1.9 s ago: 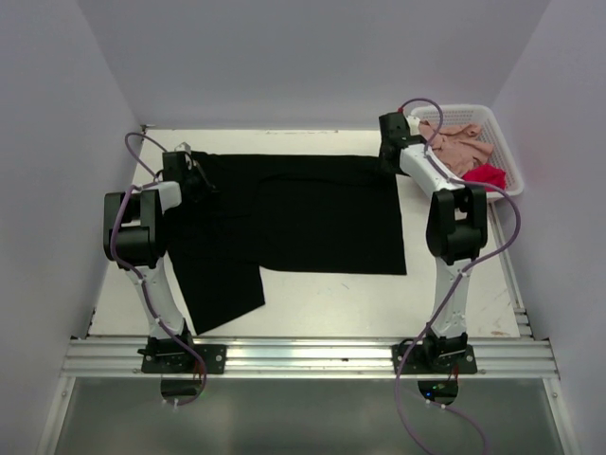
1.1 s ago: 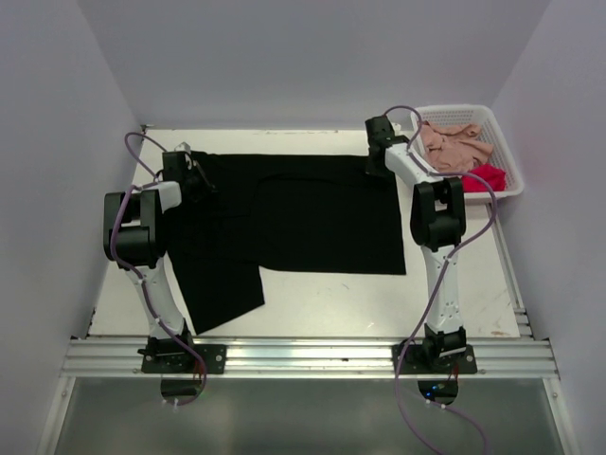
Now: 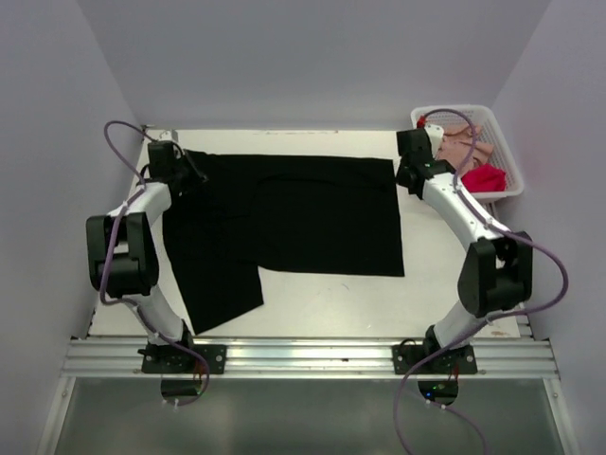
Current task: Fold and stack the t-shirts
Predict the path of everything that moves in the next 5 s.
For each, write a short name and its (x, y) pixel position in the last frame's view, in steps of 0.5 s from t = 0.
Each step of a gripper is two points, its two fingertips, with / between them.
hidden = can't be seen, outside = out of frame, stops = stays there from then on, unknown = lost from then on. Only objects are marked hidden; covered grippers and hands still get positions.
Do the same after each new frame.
robot's left gripper: (206, 177)/(206, 177) (219, 225)/(235, 220) (232, 293)/(252, 290) (225, 305)/(245, 307) (226, 303)/(243, 309) (227, 304)/(247, 310) (235, 305)/(254, 310) (231, 319)/(247, 324) (228, 316)/(247, 323) (230, 307)/(248, 313) (239, 318)/(239, 318)
robot's right gripper: (409, 179)/(409, 179) (378, 230)/(401, 232) (373, 241)/(398, 243) (372, 247)/(397, 249) (381, 258)/(385, 258) (380, 255)/(383, 256) (381, 257)/(385, 257) (383, 257)/(387, 257) (388, 257)/(391, 257) stops

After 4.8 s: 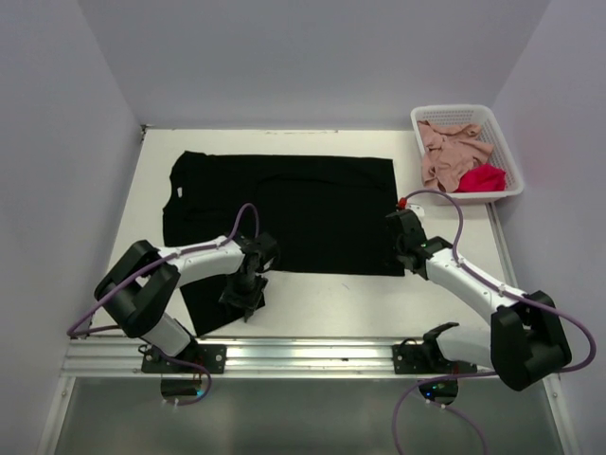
black t-shirt: (271, 226) (272, 227) (273, 224) (274, 222) (275, 222) (275, 222) (275, 222) (278, 223) (280, 221) (281, 213) (283, 206)
robot's left gripper: (233, 314)/(246, 319) (239, 318)/(239, 318) (251, 298)/(251, 298) (250, 295)/(250, 295) (250, 291)/(250, 291) (249, 290)/(249, 290) (248, 291)/(248, 291) (248, 291)/(248, 291) (241, 280)/(241, 280) (229, 240)/(229, 240) (219, 213)/(219, 213)
robot's right gripper: (389, 257)/(392, 258) (393, 257)/(395, 258) (390, 261)/(407, 266) (394, 263)/(407, 268) (396, 269)/(411, 276) (398, 271)/(409, 278) (398, 264)/(408, 273) (402, 269)/(402, 269) (407, 265)/(407, 265) (409, 257)/(409, 257) (410, 229)/(410, 229)

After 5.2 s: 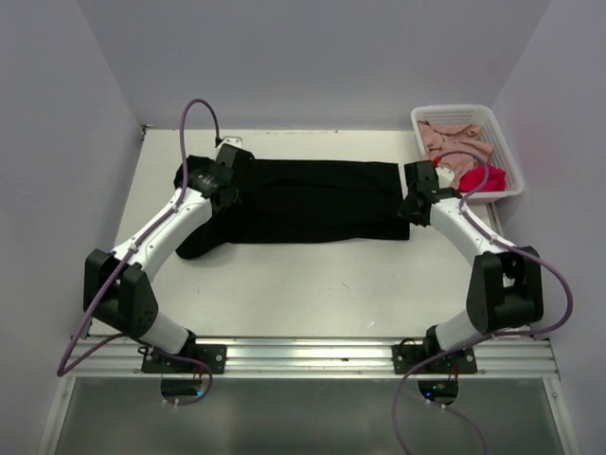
robot's left gripper: (223, 197)/(223, 197) (219, 189)/(219, 189) (221, 170)/(221, 170) (205, 166)/(238, 166) (233, 175)/(233, 175) (245, 210)/(245, 210) (242, 223)/(242, 223) (235, 217)/(235, 217) (228, 218)/(228, 218) (227, 220)/(227, 220) (222, 210)/(222, 210)
robot's right gripper: (409, 217)/(409, 217) (403, 212)/(403, 212) (403, 204)/(403, 204) (393, 198)/(410, 207) (399, 195)/(399, 195) (383, 213)/(383, 213) (384, 224)/(384, 224) (386, 258)/(386, 258) (378, 223)/(378, 223) (374, 221)/(374, 221) (371, 244)/(371, 244)

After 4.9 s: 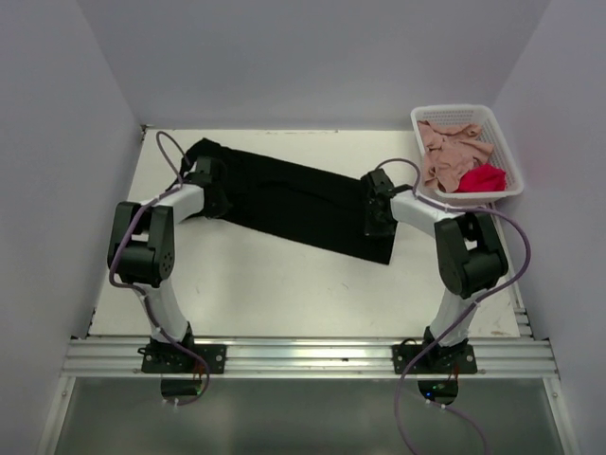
black t-shirt: (284, 201) (293, 212) (297, 228) (299, 229) (304, 229) (305, 230) (304, 230) (304, 229) (306, 234) (308, 254) (308, 266)
robot's left gripper: (222, 213)/(222, 213) (222, 197)/(222, 197) (233, 184)/(233, 184) (254, 172)/(254, 172) (267, 170)/(267, 170) (254, 182)/(275, 178) (264, 191)/(264, 191) (288, 240)/(288, 240) (288, 247)/(288, 247) (302, 292)/(302, 292) (287, 330)/(287, 330)
robot's right gripper: (372, 239)/(372, 239) (351, 274)/(351, 274) (314, 308)/(314, 308) (288, 328)/(288, 328) (277, 344)/(277, 344) (267, 229)/(284, 223) (314, 218)/(314, 218) (341, 231)/(341, 231) (343, 241)/(343, 241) (345, 264)/(345, 264) (344, 287)/(344, 287)

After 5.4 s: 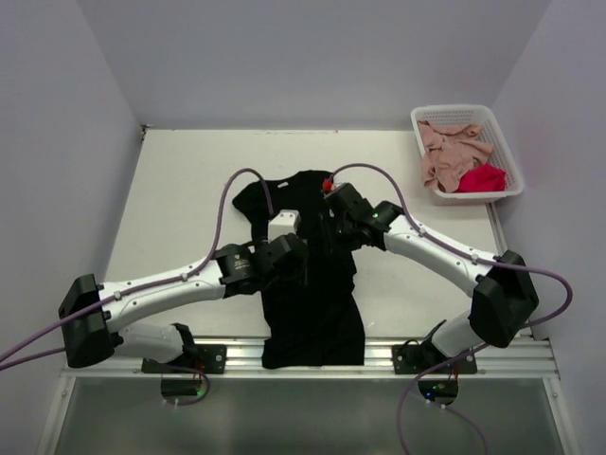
black t-shirt: (307, 268) (307, 268) (307, 268) (307, 268) (308, 266) (311, 263) (312, 260) stops
robot's left gripper: (284, 269)/(304, 271) (260, 227)/(283, 226) (253, 209)/(269, 206) (267, 202)/(267, 202) (280, 177)/(280, 177) (294, 172)/(294, 172) (310, 156)/(310, 156) (313, 160)/(313, 160) (305, 145)/(328, 150) (281, 148)/(284, 148) (283, 165)/(283, 165)
robot's right gripper: (326, 251)/(337, 248) (332, 236)/(353, 232) (344, 245)/(363, 241) (346, 247)/(361, 244) (348, 250)/(361, 247) (347, 250)/(361, 247) (347, 250)/(360, 247) (345, 250)/(357, 248) (339, 248)/(350, 246) (338, 249)/(344, 248) (327, 229)/(327, 229)

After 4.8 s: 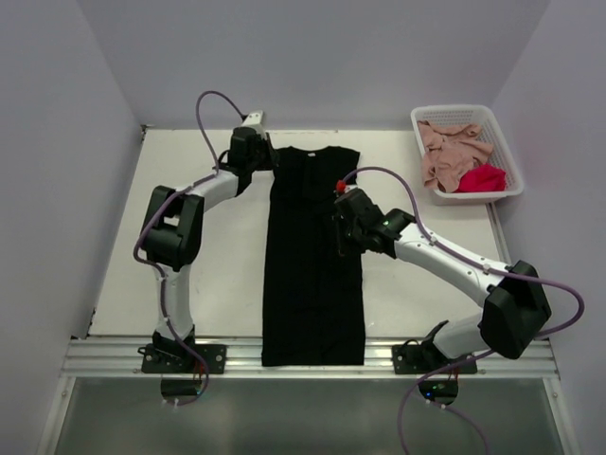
robot's left gripper: (279, 156)/(279, 156) (287, 177)/(287, 177) (286, 185)/(286, 185) (284, 189)/(284, 189) stops
robot's right gripper: (340, 249)/(340, 249) (305, 193)/(305, 193) (304, 195)/(304, 195) (298, 185)/(312, 181) (304, 191)/(304, 191) (326, 174)/(326, 174) (341, 163)/(341, 163) (340, 153)/(340, 153) (344, 160)/(353, 159) (345, 141)/(363, 140) (339, 162)/(346, 163)

